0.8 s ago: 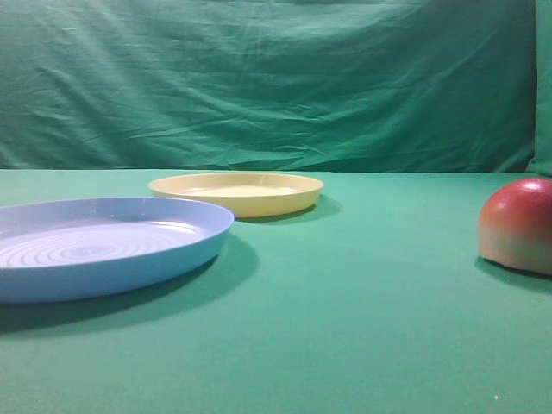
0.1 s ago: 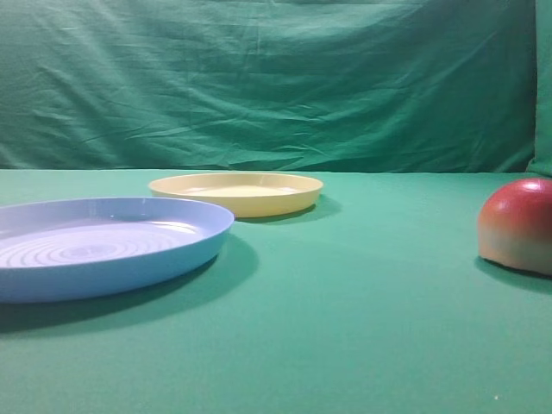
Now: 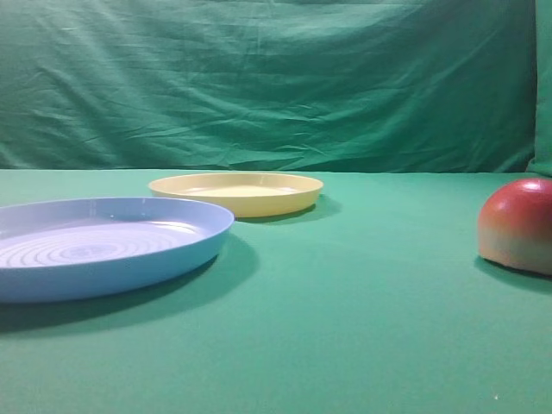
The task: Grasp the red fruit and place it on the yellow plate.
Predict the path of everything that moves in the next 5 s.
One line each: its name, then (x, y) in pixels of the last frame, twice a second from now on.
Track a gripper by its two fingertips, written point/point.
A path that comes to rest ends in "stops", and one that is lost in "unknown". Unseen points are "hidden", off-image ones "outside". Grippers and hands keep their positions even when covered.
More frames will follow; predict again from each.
red fruit: (525, 226) (525, 226) (525, 226) (525, 226) (525, 226) (525, 226) (525, 226) (525, 226) (498, 171) (384, 88) (268, 111)
black robot gripper: outside outside outside outside outside outside (542, 102)/(550, 97) (508, 212)/(547, 201) (470, 187)/(530, 171) (356, 107)/(420, 91) (238, 120)/(299, 109)

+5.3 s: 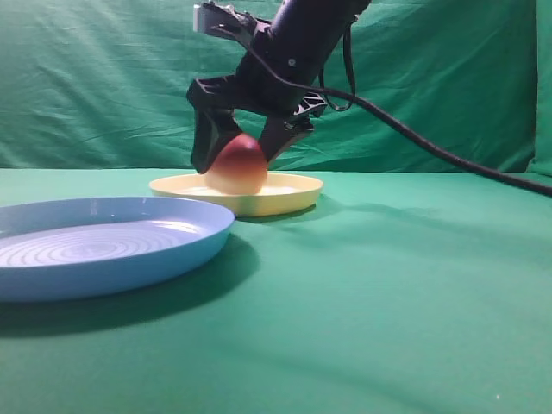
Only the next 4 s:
red fruit: (235, 165) (229, 170) (223, 176) stops

